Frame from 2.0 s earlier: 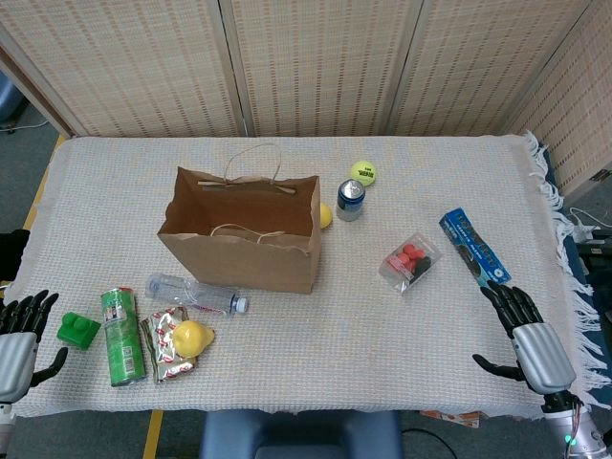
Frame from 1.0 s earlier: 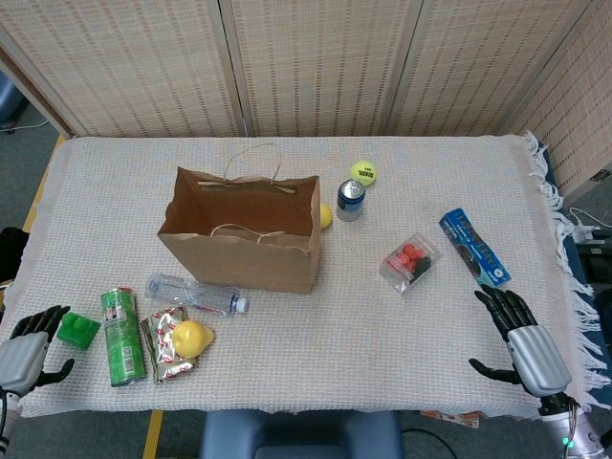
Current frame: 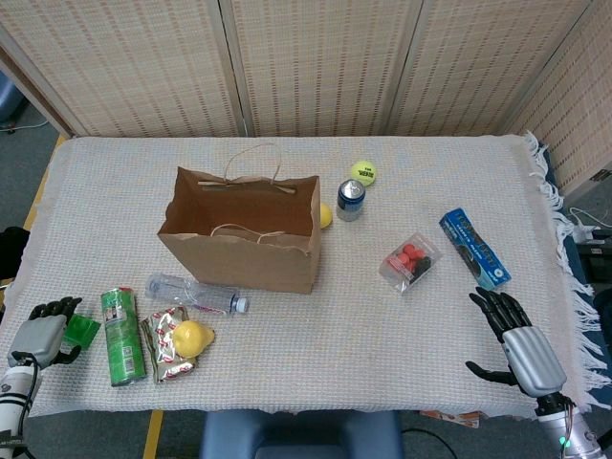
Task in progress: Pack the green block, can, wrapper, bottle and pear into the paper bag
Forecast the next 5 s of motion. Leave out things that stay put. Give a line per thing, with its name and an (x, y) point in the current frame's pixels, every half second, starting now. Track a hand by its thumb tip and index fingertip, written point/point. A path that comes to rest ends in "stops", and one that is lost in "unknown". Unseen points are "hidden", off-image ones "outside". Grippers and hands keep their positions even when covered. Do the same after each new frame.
green toy block: (78, 330) (81, 330) (78, 326) (57, 299) (65, 221) (145, 174) (214, 201) hidden hidden hidden hidden
left robot hand: (78, 347)/(81, 299) (94, 344)/(99, 299) (89, 337)/(94, 309) (71, 306)/(68, 283) (79, 226)/(71, 202) (157, 179)/(152, 153) (224, 207)/(224, 181) (223, 216)/(222, 171) (142, 227)/(148, 209) (87, 283)/(104, 263) (98, 326)/(125, 294)

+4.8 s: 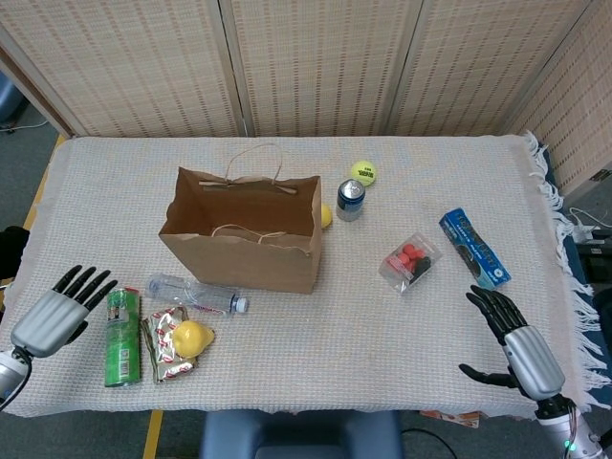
green chip can: (122, 338) (122, 338) (123, 340) (121, 340) (94, 305) (43, 229) (74, 182) (150, 164) (190, 166) (196, 175) (219, 205)
yellow pear: (192, 339) (192, 339) (193, 337) (194, 338) (210, 351) (236, 365) (228, 352) stops
left robot hand: (86, 324)/(116, 282) (117, 330)/(139, 311) (121, 333)/(143, 317) (120, 334)/(144, 320) (84, 309)/(107, 284) (24, 251)/(37, 199) (60, 208)/(64, 146) (135, 187)/(144, 128) (176, 188)/(191, 132) (179, 191)/(198, 135) (181, 189)/(199, 134)

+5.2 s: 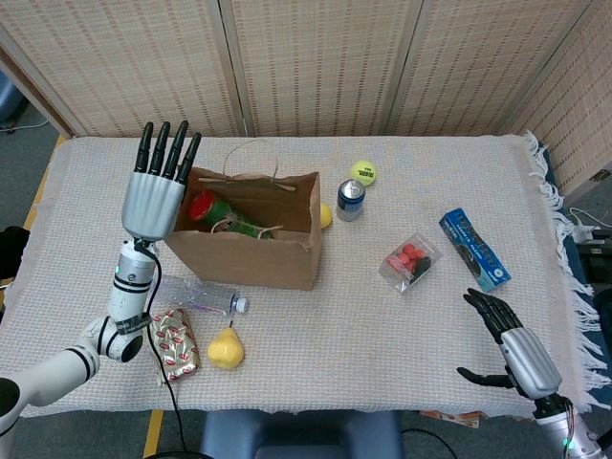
foil snack wrapper: (171, 346) (171, 346) (171, 346) (171, 346) (171, 346) (171, 346) (175, 345) (177, 344) (169, 349) (75, 245) (94, 192)
left robot hand: (182, 187)/(199, 134) (145, 182)/(154, 133) (80, 263)/(86, 242) (128, 351)/(140, 300) (142, 378)/(172, 338) (155, 363)/(176, 341) (182, 359)/(207, 337) (179, 348)/(194, 330) (163, 354)/(177, 338) (63, 264)/(63, 229) (99, 211)/(77, 180)

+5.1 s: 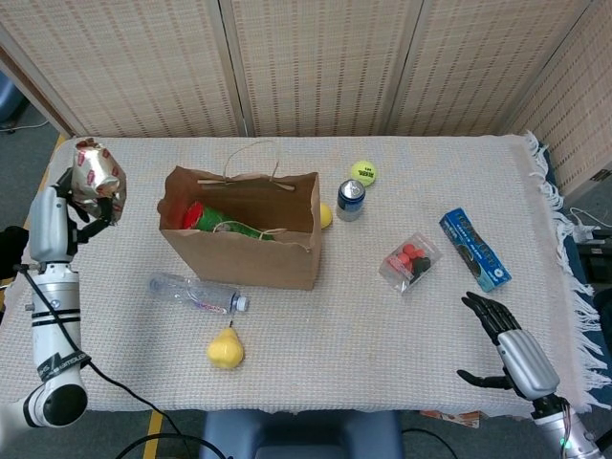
foil snack wrapper: (98, 182) (196, 191) (259, 214) (280, 225) stops
clear plastic bottle: (195, 293) (195, 293) (195, 293) (195, 293) (195, 293) (195, 293) (195, 293) (195, 293) (188, 287) (122, 250) (113, 204)
left robot hand: (106, 201)/(80, 170) (196, 211)/(182, 178) (228, 223)/(224, 180) (173, 217)/(177, 195) (122, 256)/(129, 250) (125, 309)/(137, 292) (168, 319)/(192, 278) (182, 308)/(208, 275) (174, 302)/(194, 271) (120, 267)/(121, 238) (123, 224)/(108, 198)

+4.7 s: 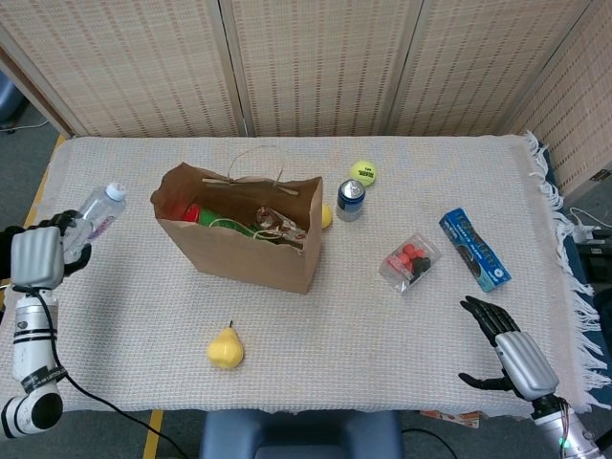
clear plastic bottle: (82, 227) (134, 188) (189, 163) (242, 186) (228, 198) hidden hidden hidden hidden hidden hidden
left robot hand: (89, 246)/(79, 216) (146, 210)/(127, 185) (203, 188)/(178, 164) (248, 210)/(234, 169) (227, 212)/(209, 159) (198, 202)/(191, 161) (143, 224)/(148, 211) (139, 298)/(159, 283) (175, 373)/(212, 339) (198, 375)/(235, 344) (213, 367)/(248, 334)

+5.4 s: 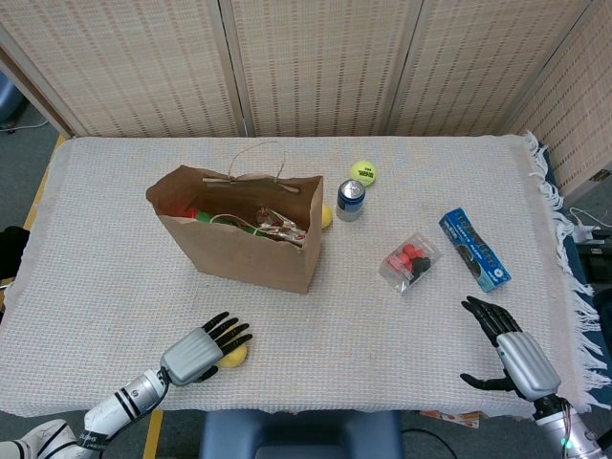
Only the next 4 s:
yellow pear: (229, 348) (226, 348) (166, 292) (93, 212) (179, 191) (237, 209) (242, 205) hidden hidden
left robot hand: (217, 368)/(251, 336) (217, 367)/(245, 339) (166, 309)/(178, 274) (110, 229)/(90, 186) (194, 210)/(180, 162) (246, 231)/(241, 180) (250, 228)/(244, 171) (217, 225)/(219, 183) (104, 293)/(94, 244)

